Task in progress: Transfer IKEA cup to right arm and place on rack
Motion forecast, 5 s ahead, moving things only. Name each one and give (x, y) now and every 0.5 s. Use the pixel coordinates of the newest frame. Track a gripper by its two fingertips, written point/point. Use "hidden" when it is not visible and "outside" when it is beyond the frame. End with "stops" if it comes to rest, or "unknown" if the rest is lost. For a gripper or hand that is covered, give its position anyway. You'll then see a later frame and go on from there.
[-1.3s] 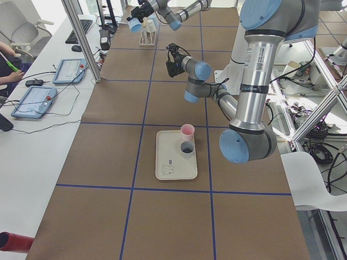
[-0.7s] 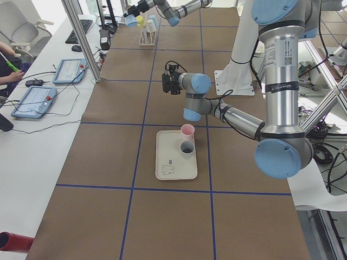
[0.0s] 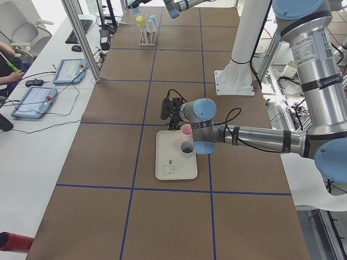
robot's left gripper: (168, 122)/(170, 105) (167, 130)/(170, 113) stops
robot's right gripper: (129, 10)/(131, 6) (131, 11)/(133, 6) (134, 17)/(135, 12) (134, 17)/(136, 12) (134, 16)/(136, 11) (134, 18)/(136, 12) (135, 20)/(137, 15) (135, 20)/(136, 15) (132, 16)/(134, 11) (129, 10)/(131, 6) (131, 10)/(134, 6)

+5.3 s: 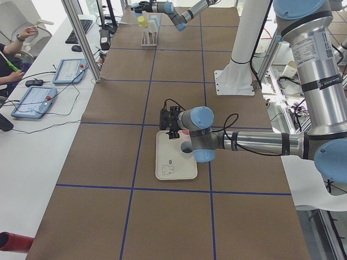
light blue cup: (137, 9) (138, 11) (139, 14) (140, 15) (140, 16) (140, 18) (140, 17) (140, 15) (140, 15) (140, 16) (140, 19)
robot's right gripper: (133, 12)/(136, 8) (135, 15)/(137, 12) (135, 17)/(137, 13) stops

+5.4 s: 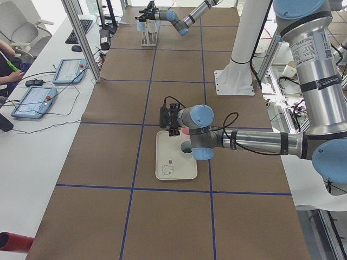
robot's left gripper: (168, 129)/(168, 112) (168, 128)/(168, 111) (168, 125)/(169, 107) (170, 126)/(172, 110) (181, 149)/(187, 134) (182, 160)/(188, 146) (180, 162)/(187, 148) (180, 161)/(187, 147) (181, 160)/(188, 147) (180, 161)/(187, 149) (183, 156)/(184, 154)
robot's right gripper: (136, 19)/(140, 13) (135, 17)/(138, 11) (132, 6)/(135, 0) outside outside (140, 0)/(141, 1) stops

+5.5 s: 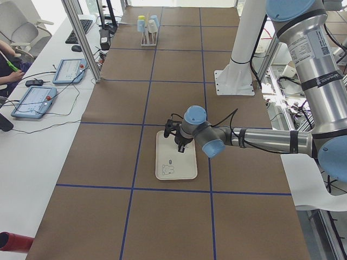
grey cup: (186, 145) (167, 122) (148, 98) (130, 75) (134, 63) (139, 52) (146, 46) (153, 41) (159, 37) (162, 36) (164, 35)
robot's left gripper: (182, 148)/(182, 148) (155, 134)/(155, 133) (136, 105)/(136, 104) (135, 84)/(135, 84) (140, 65)/(140, 65) (143, 58)/(143, 58) (152, 50)/(152, 50) (160, 44)/(160, 44) (164, 42)/(164, 42) (168, 40)/(168, 40) (169, 40)/(168, 40)
robot's right gripper: outside/(142, 1) (140, 0)/(142, 3) (141, 6)/(144, 10) (141, 12)/(145, 18) (147, 21)/(151, 30) (156, 27)/(159, 37) (158, 28)/(161, 39) (158, 27)/(161, 38) (159, 28)/(161, 39) stops

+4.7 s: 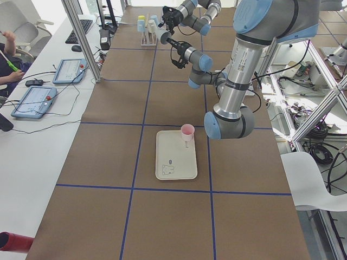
grey cup: (163, 36) (164, 35) (164, 35) (165, 34) (163, 32) (160, 28) (152, 23) (142, 17) (142, 11) (146, 10) (149, 15)
robot's left gripper: (168, 40)/(168, 40) (169, 40)/(169, 40) (170, 39)/(169, 38) (170, 38)/(170, 38) (171, 38)/(168, 36) (174, 41)/(167, 33) (176, 48)/(171, 37) (175, 61)/(172, 48) (172, 77)/(170, 62) (168, 89)/(167, 73) (168, 92)/(167, 76)
robot's right gripper: (160, 29)/(163, 40) (160, 29)/(163, 40) (160, 29)/(163, 40) (160, 30)/(163, 40) (160, 31)/(162, 39) (153, 24)/(155, 32) (144, 21)/(146, 27) (138, 16)/(140, 19) (138, 11)/(140, 9) (143, 13)/(146, 9) (147, 18)/(149, 14)

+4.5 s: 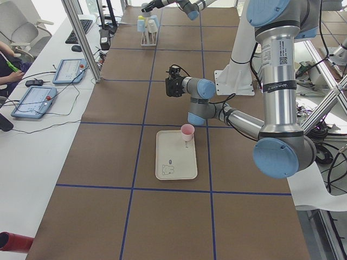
grey cup: (146, 10) (149, 16) (151, 22) (152, 27) (153, 30) stops
robot's left gripper: (168, 89)/(167, 73) (168, 92)/(167, 76) (168, 93)/(167, 77) (168, 93)/(166, 77) (168, 92)/(167, 76) (166, 99)/(165, 82) (170, 125)/(172, 109) (179, 141)/(183, 126) (184, 140)/(188, 126) (181, 137)/(184, 125) (181, 140)/(184, 128)
robot's right gripper: (143, 13)/(146, 9) (147, 19)/(149, 14) (148, 23)/(150, 19) (148, 25)/(150, 20) (148, 27)/(151, 20) (149, 25)/(151, 19) (153, 24)/(153, 19) (156, 25)/(156, 21) (160, 28)/(159, 26) stops

